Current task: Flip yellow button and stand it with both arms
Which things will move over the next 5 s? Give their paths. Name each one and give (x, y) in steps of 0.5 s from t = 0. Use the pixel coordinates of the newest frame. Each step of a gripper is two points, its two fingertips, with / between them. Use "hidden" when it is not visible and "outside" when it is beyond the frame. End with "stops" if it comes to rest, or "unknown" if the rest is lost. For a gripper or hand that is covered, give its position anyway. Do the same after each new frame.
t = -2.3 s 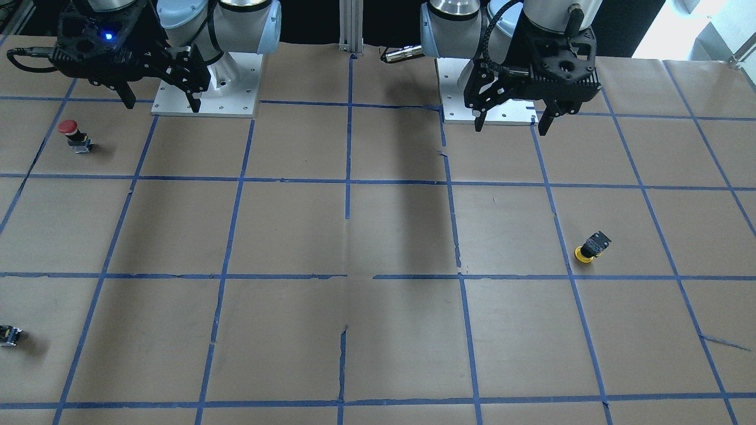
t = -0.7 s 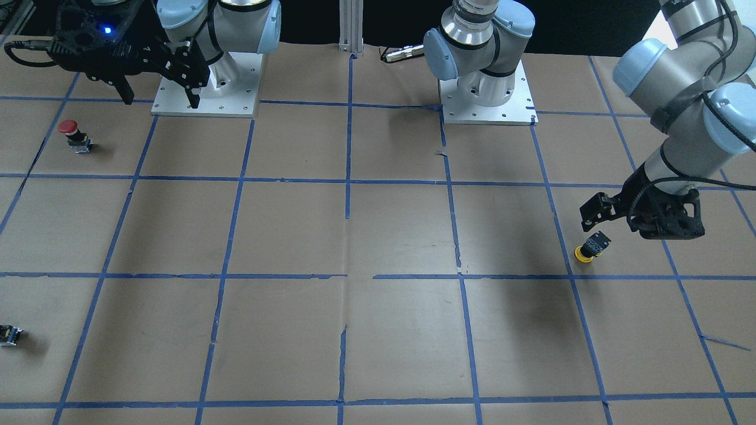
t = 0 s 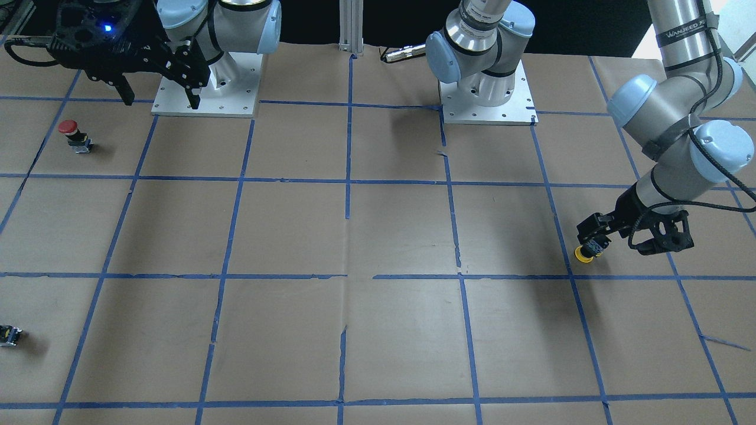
yellow push button: (592, 247) (592, 247) (580, 246) (546, 242) (465, 224) (385, 205) (326, 167) (295, 133) (267, 99) stops
robot's left gripper: (615, 234)/(580, 242) (609, 236)/(579, 245) (600, 242)/(588, 245) (562, 233)/(551, 236) (475, 222)/(471, 224) (385, 190)/(386, 192) (339, 158)/(342, 163) (306, 120)/(308, 124) (289, 97)/(290, 100) stops
robot's right gripper: (194, 106)/(134, 102) (195, 106)/(135, 102) (194, 104)/(134, 100) (193, 105)/(134, 101) (196, 106)/(137, 102) (214, 115)/(167, 106) (232, 116)/(204, 106) (231, 110)/(214, 103) (239, 104)/(230, 94) (244, 100)/(235, 90) (249, 101)/(244, 96)

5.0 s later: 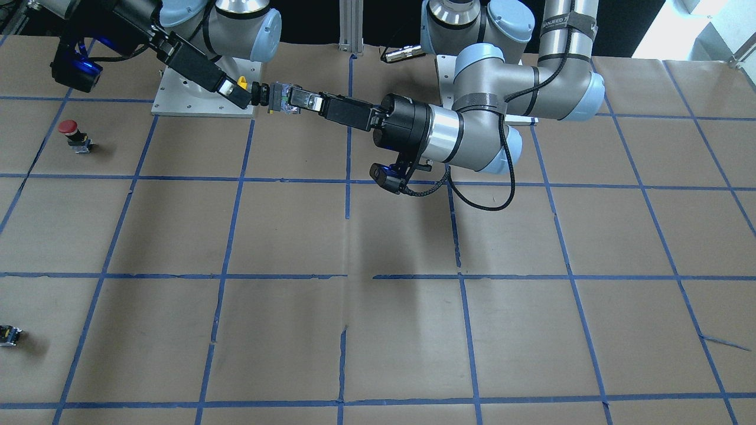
yellow push button: (267, 96) (269, 95) (237, 108) (201, 122) (160, 143) (130, 158) (87, 183) (56, 204) (42, 220) (37, 228) (43, 227)
robot's left gripper: (288, 94)/(289, 96) (290, 94)/(290, 95) (296, 101)/(286, 100) (311, 128)/(285, 122) (350, 174)/(314, 173) (438, 186)/(391, 185) (520, 164)/(466, 164) (544, 157)/(487, 159) (545, 154)/(487, 155) stops
robot's right gripper: (249, 101)/(243, 96) (251, 100)/(246, 96) (235, 108)/(231, 103) (176, 127)/(172, 122) (151, 143)/(134, 144) (115, 166)/(94, 174) (81, 182)/(60, 193) (57, 201)/(39, 214) (40, 216)/(22, 230) (38, 221)/(20, 235) (44, 220)/(27, 233)

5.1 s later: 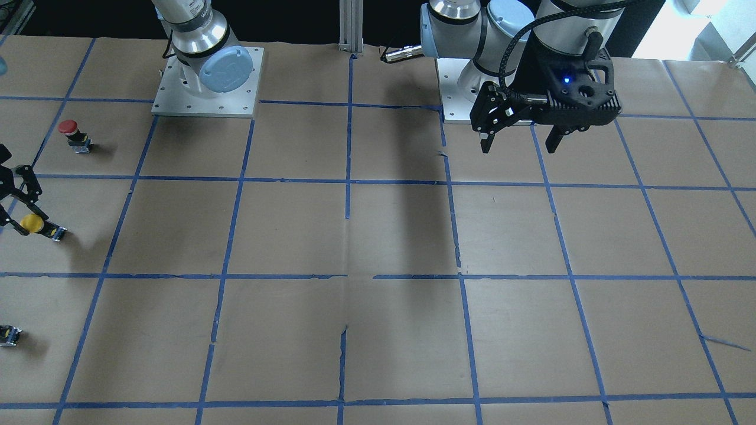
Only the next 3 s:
robot's right gripper: (45, 219)/(27, 233) (51, 205)/(12, 235) (37, 199)/outside (54, 182)/outside (101, 155)/(48, 162) (177, 126)/(126, 118) (196, 107)/(143, 93)

